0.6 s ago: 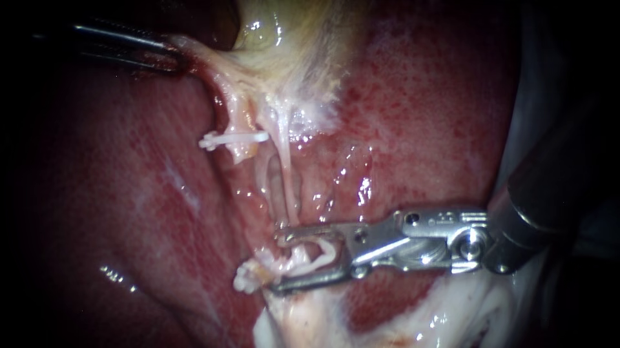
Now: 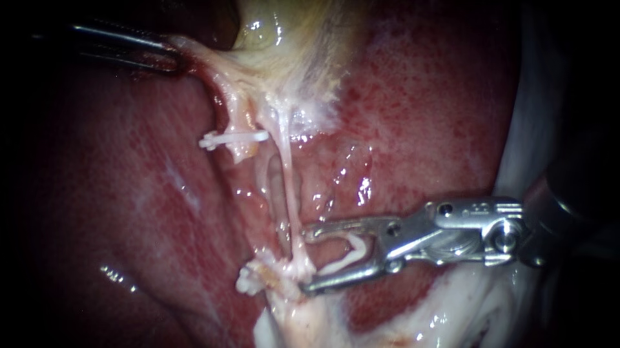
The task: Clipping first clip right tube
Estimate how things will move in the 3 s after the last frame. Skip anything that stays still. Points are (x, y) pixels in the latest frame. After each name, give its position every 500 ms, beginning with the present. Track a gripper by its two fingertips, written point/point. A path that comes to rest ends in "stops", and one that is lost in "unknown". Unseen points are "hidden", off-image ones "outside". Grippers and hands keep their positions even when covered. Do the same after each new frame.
white plastic clip: (336, 254) (335, 244) (311, 244) (298, 260) (292, 267) (285, 263) (281, 259)
right gripper: (305, 233)/(301, 288) (304, 224)/(300, 274) (280, 226)/(277, 275) (261, 243)/(267, 291) (254, 253)/(259, 296) (247, 257)/(249, 280) (243, 256)/(242, 268)

